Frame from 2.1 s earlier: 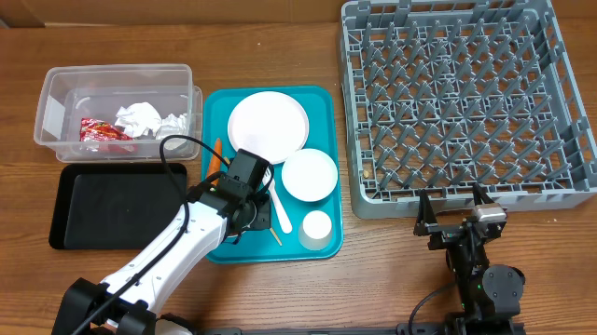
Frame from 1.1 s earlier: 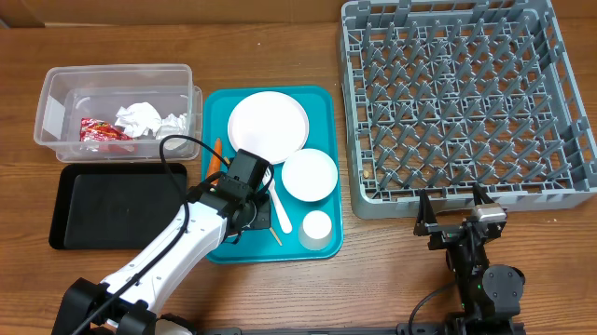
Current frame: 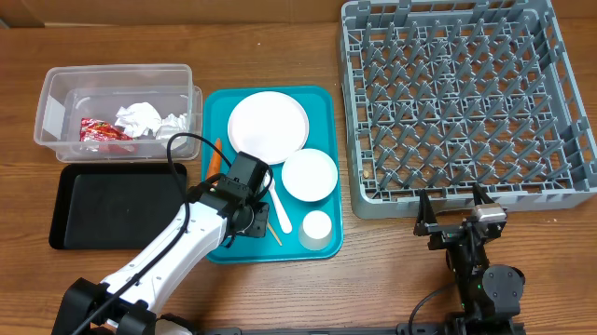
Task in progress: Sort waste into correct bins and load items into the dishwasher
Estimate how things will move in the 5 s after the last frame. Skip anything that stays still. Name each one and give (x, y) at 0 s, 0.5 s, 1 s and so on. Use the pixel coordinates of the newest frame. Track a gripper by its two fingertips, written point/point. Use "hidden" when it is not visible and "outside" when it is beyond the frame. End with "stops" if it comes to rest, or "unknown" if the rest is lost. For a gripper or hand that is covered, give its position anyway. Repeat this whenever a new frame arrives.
pink bowl: hidden hidden hidden hidden hidden (230, 208) (230, 208) (230, 208) (230, 209) (234, 201) (242, 191)
robot's left gripper: (241, 221)/(255, 222) (241, 225)/(253, 226) (243, 226)/(250, 227) (245, 225)/(245, 225) (245, 223)/(245, 223) (243, 218)/(243, 218) (244, 215)/(245, 215) (240, 218)/(247, 220) (242, 223)/(247, 225) (243, 218)/(243, 218) (245, 198)/(246, 198)

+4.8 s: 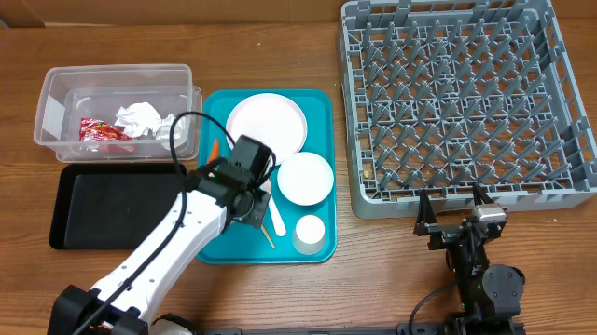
pink bowl: (242, 191) hidden hidden (127, 182) (107, 180) (100, 178) (123, 174) (126, 168) (129, 169) (126, 173) (118, 177)
robot's left gripper: (245, 205)/(245, 206) (244, 187)/(245, 187) (207, 175)/(208, 175) (162, 169)/(162, 169) (116, 169)/(117, 168) (119, 171)/(119, 171) (134, 164)/(134, 164) (129, 162)/(129, 162) (136, 173)/(137, 173) (146, 170)/(146, 170) (110, 180)/(110, 180)

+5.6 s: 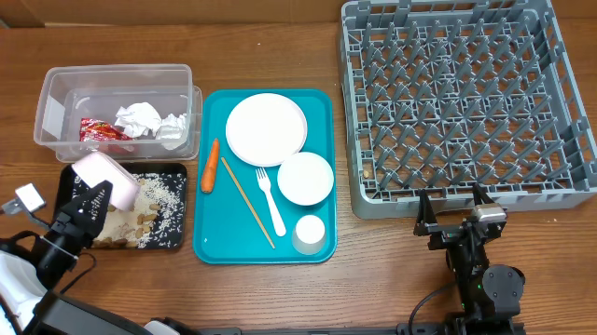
pink bowl: (107, 181) (108, 181) (108, 181) (120, 179) (162, 157) (211, 146) (239, 163) (253, 181) (257, 196) stops
wooden chopstick: (248, 203) (248, 203) (248, 203) (248, 203) (248, 203) (248, 203) (248, 203) (244, 205) (238, 208) stops
robot's left gripper: (108, 182)/(108, 182) (107, 182)/(107, 182) (107, 182)/(107, 182) (111, 185)/(111, 185) (161, 157)/(161, 157) (238, 144)/(239, 144) (266, 162)/(267, 162) (277, 183)/(280, 184) (270, 188)/(285, 191) (260, 149)/(289, 154) (223, 161)/(253, 165)

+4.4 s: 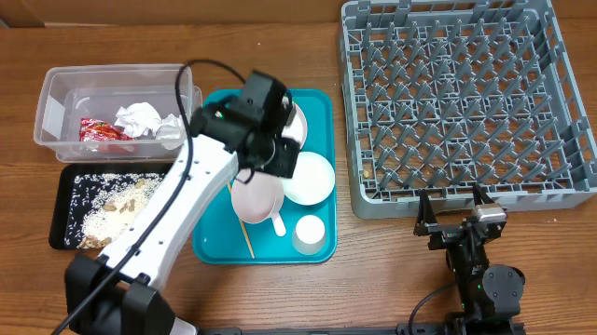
orange carrot: hidden (211, 166) hidden hidden hidden hidden hidden hidden hidden (212, 167) (204, 150)
robot's left gripper: (266, 157)/(293, 162) (228, 154)/(258, 158) (212, 163)/(243, 166) (207, 171)/(234, 172) (200, 169)/(226, 171) (197, 174)/(218, 177) (201, 168)/(220, 170) (204, 163)/(221, 166) (209, 171)/(218, 172) (208, 171)/(217, 172) (198, 151)/(208, 151)

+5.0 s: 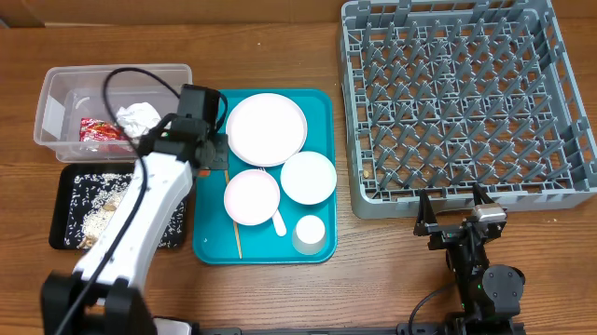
orange carrot: (204, 150) hidden hidden (117, 220) (121, 221) stops
robot's left gripper: (198, 151)/(208, 151) (166, 164)/(176, 160) (118, 193)/(124, 184) (118, 225)/(121, 215) (120, 229)/(125, 215) (118, 229)/(125, 214) (169, 175)/(177, 167) (241, 189)/(249, 187) (284, 206)/(298, 206) (289, 210)/(312, 211) (253, 174)/(277, 173)

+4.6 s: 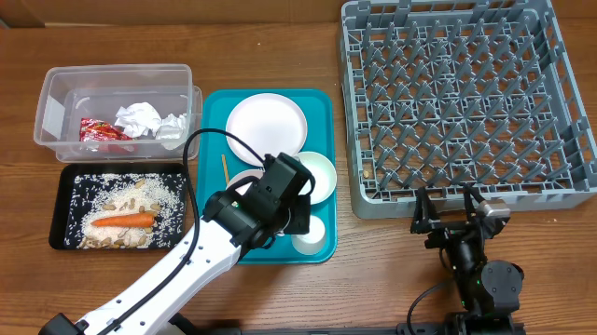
pink bowl: (252, 197) (252, 197) (252, 197) (252, 197) (252, 197) (254, 199) (257, 200) (260, 202) (261, 186) (268, 165) (285, 166)
robot's left gripper: (283, 211)/(306, 212) (245, 167)/(268, 164) (214, 185)/(236, 179) (222, 198)/(240, 194) (222, 210)/(239, 206) (224, 212)/(241, 208) (228, 213)/(239, 210) (233, 213)/(234, 212) (228, 192)/(228, 192) (247, 159)/(247, 159) (255, 167)/(256, 167)
robot's right gripper: (418, 189)/(461, 185) (424, 190)/(468, 186) (397, 192)/(429, 183) (375, 203)/(405, 195) (359, 206)/(389, 198) (351, 204)/(382, 193) (352, 203)/(384, 191) (353, 202)/(385, 191) (358, 194)/(392, 183) (358, 177)/(393, 167) (309, 183)/(342, 169)

